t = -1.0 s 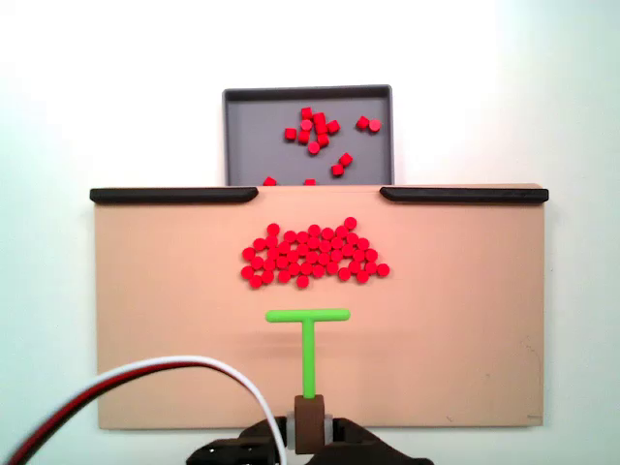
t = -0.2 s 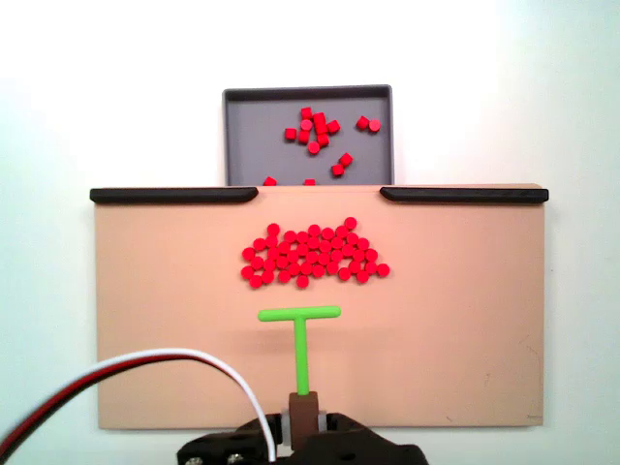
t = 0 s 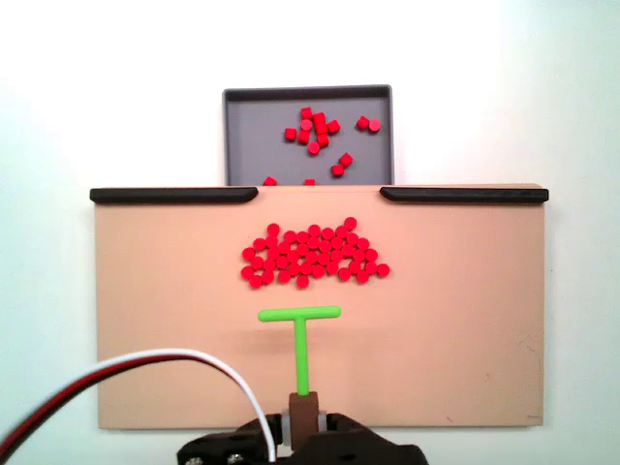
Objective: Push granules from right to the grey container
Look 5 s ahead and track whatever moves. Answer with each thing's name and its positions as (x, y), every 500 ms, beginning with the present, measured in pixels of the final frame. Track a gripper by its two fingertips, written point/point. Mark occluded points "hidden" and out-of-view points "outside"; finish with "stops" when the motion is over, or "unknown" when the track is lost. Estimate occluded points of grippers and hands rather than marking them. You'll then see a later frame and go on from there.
green T-shaped pusher with brown handle: (302, 376) (302, 377) (303, 380) (321, 381) (408, 383) (485, 366) (489, 320) (476, 268) (474, 256) (452, 263) (436, 263)
black robot gripper: (284, 421)/(325, 419) (284, 422)/(325, 420) (286, 425)/(326, 423) (307, 427)/(348, 422) (411, 431)/(449, 414) (512, 404)/(531, 371) (521, 355)/(535, 318) (508, 301)/(519, 262) (505, 290)/(516, 251) (482, 294)/(492, 254) (466, 291)/(473, 251)

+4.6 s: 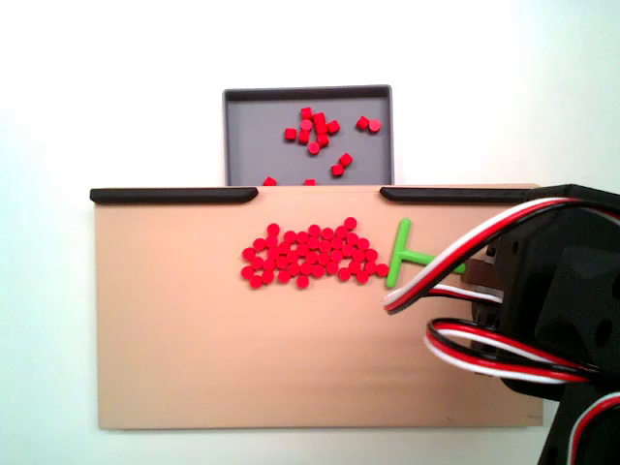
green T-shaped pusher with brown handle: (448, 264) (433, 262) (418, 260) (408, 254) (403, 247) (399, 239) (387, 230) (374, 222) (361, 215) (338, 238) (315, 396)
pile of red granules: (312, 255) (309, 254) (306, 254) (303, 253) (301, 252) (300, 251) (298, 250) stops
black robot gripper: (478, 294)/(486, 255) (463, 290)/(470, 250) (449, 286)/(454, 246) (436, 281)/(444, 242) (427, 277)/(440, 239) (418, 274)/(436, 237) (401, 268)/(424, 236) (378, 262)/(409, 236) (355, 250)/(391, 235) (323, 274)/(362, 269) (294, 445)/(335, 446)

